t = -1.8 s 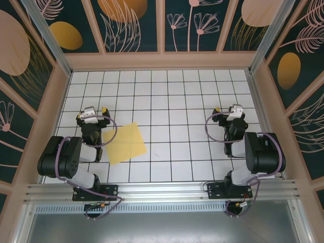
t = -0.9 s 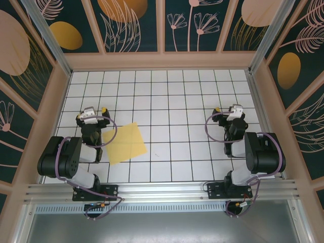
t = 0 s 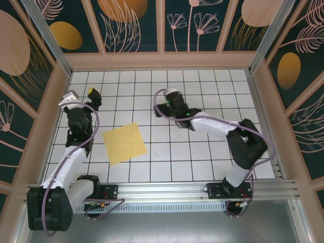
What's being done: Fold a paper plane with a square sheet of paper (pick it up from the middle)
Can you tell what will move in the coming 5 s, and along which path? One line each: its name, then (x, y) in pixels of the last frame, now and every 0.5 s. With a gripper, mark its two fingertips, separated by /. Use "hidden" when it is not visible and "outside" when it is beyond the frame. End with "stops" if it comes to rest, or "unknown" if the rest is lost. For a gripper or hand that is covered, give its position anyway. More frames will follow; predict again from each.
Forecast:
yellow paper sheet: (125, 143) (125, 143) (144, 125) (159, 115) (167, 115) (174, 117) (179, 118) (179, 118) (179, 118) (180, 118) (176, 119)
robot's left gripper: (74, 98)/(91, 89) (77, 102)/(94, 94) (77, 104)/(93, 95) (77, 104)/(94, 95) (79, 104)/(95, 95) (80, 105)/(96, 96) (81, 105)/(97, 96) (83, 105)/(99, 97) (84, 106)/(100, 97) (85, 106)/(100, 98) (89, 106)/(105, 99)
robot's right gripper: (159, 107)/(175, 102) (133, 133)/(146, 122) (149, 121)/(162, 112) (166, 108)/(180, 104) (144, 113)/(150, 113) (142, 118)/(149, 118) (160, 124)/(172, 122) (171, 115)/(188, 116) (171, 118)/(187, 118) (173, 118)/(186, 118) (174, 117)/(181, 118)

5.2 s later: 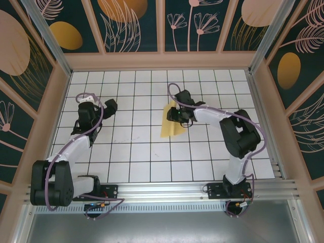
yellow paper sheet: (174, 119) (166, 115) (169, 120) (171, 123) (169, 128) (169, 128) (169, 126) stops
robot's left gripper: (99, 109)/(112, 102) (126, 112)/(135, 108) (148, 113)/(153, 111) (163, 115)/(164, 115) (161, 120)/(161, 120) (162, 122)/(162, 122) (162, 121)/(162, 121) (162, 121)/(162, 121) (161, 113)/(162, 113) (148, 115)/(153, 113) (144, 114)/(151, 111)
robot's right gripper: (170, 117)/(174, 118) (166, 114)/(169, 115) (170, 120)/(173, 121) (171, 122)/(174, 123) (170, 126)/(172, 127) (169, 126)/(172, 127) (169, 123)/(177, 124) (166, 125)/(176, 125) (169, 126)/(176, 126) (171, 124)/(176, 126) (171, 124)/(177, 126)

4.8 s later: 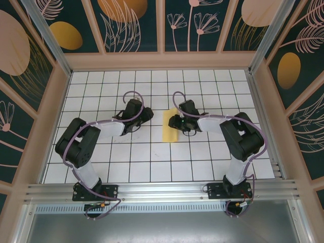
robot's left gripper: (145, 116)/(150, 113) (142, 115)/(151, 111) (138, 115)/(151, 109) (143, 115)/(155, 110) (153, 118)/(159, 115) (159, 119)/(163, 118) (162, 120)/(165, 118) (164, 119)/(166, 119) (166, 121)/(166, 121) stops

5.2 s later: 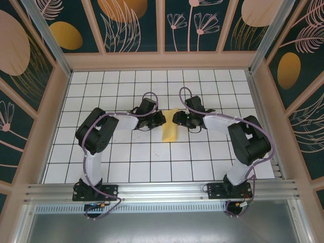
robot's right gripper: (175, 120)/(183, 122) (170, 122)/(172, 123) (172, 124)/(174, 125) (169, 119)/(172, 119) (170, 124)/(172, 124) (171, 122)/(173, 123) (170, 119)/(171, 120) (169, 121)/(170, 121) (172, 122)/(173, 123) (170, 121)/(171, 122) (171, 126)/(173, 127)

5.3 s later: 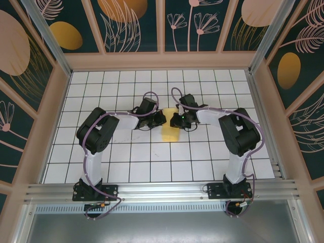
robot's right gripper: (172, 125)/(173, 126) (171, 123)/(172, 123) (179, 124)/(180, 125) (173, 120)/(174, 120) (174, 131)/(175, 132) (175, 124)/(176, 125) (170, 124)/(171, 124) (175, 131)/(175, 131) (176, 130)/(177, 130) (173, 136)/(174, 136) (177, 143)/(178, 143)

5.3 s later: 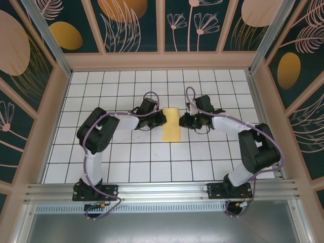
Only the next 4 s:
yellow paper sheet: (172, 125) (172, 125) (172, 126) (172, 126) (172, 126) (171, 125) (169, 127) (166, 130) (163, 125)
robot's left gripper: (165, 121)/(165, 121) (165, 121)/(165, 121) (165, 121)/(165, 121) (165, 121)/(165, 121) (165, 121)/(165, 121) (165, 121)/(165, 121) (165, 121)/(165, 121) (160, 118)/(162, 118) (152, 123)/(155, 121)
robot's right gripper: (179, 124)/(180, 124) (173, 114)/(174, 115) (177, 113)/(177, 113) (177, 113)/(178, 114) (175, 119)/(175, 120) (177, 116)/(178, 117) (176, 126)/(177, 126) (170, 135)/(172, 135) (166, 131)/(168, 131)

